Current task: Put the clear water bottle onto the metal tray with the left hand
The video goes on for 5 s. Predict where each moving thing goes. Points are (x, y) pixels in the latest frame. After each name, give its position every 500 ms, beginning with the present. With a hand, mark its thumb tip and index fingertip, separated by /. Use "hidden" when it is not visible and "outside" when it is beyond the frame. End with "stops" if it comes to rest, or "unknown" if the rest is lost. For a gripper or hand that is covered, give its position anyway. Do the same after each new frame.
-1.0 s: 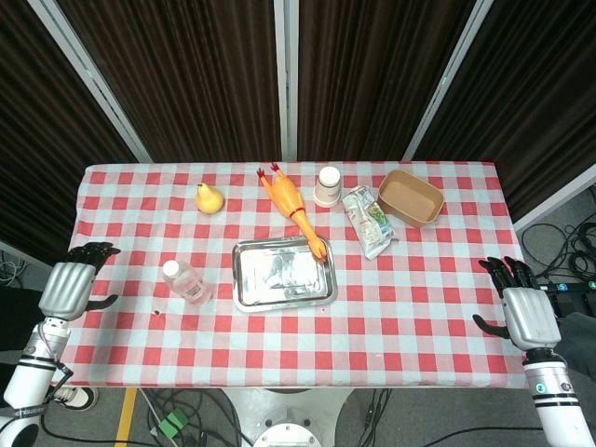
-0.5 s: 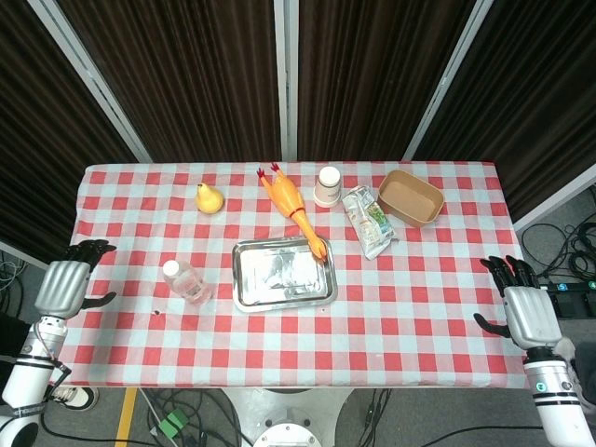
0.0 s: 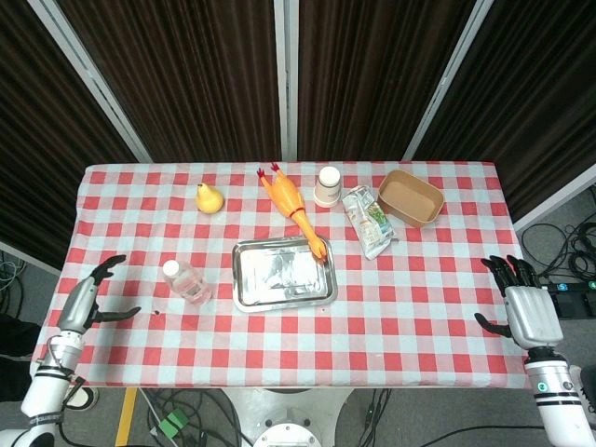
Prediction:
clear water bottle: (188, 283) (188, 283) (193, 279) (190, 280) (188, 283) (187, 284) (189, 247) (182, 247) (188, 255) (218, 240) (187, 221)
left robot hand: (141, 308)/(126, 257) (181, 303)/(163, 250) (192, 296)/(172, 245) (193, 297)/(174, 246) (199, 296)/(180, 248) (199, 291)/(181, 262) (203, 256)/(194, 228) (197, 256)/(184, 227) (202, 263)/(184, 233) (230, 249)/(213, 218) (200, 229)/(184, 199)

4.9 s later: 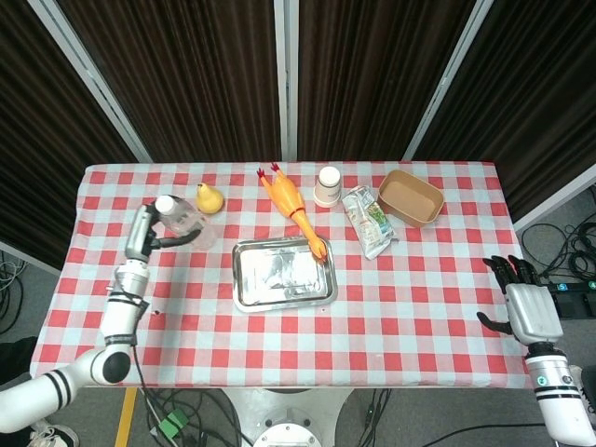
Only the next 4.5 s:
clear water bottle: (187, 223) (186, 213) (221, 246) (239, 253) (253, 259) (255, 260) (257, 261) stops
left robot hand: (200, 231)/(183, 201) (201, 220)/(184, 192) (232, 253)/(216, 222) (250, 261)/(235, 229) (262, 266)/(249, 233) (265, 268)/(256, 236) (262, 270)/(255, 229) (260, 254)/(251, 205) (242, 233)/(227, 176) (164, 208)/(142, 169)

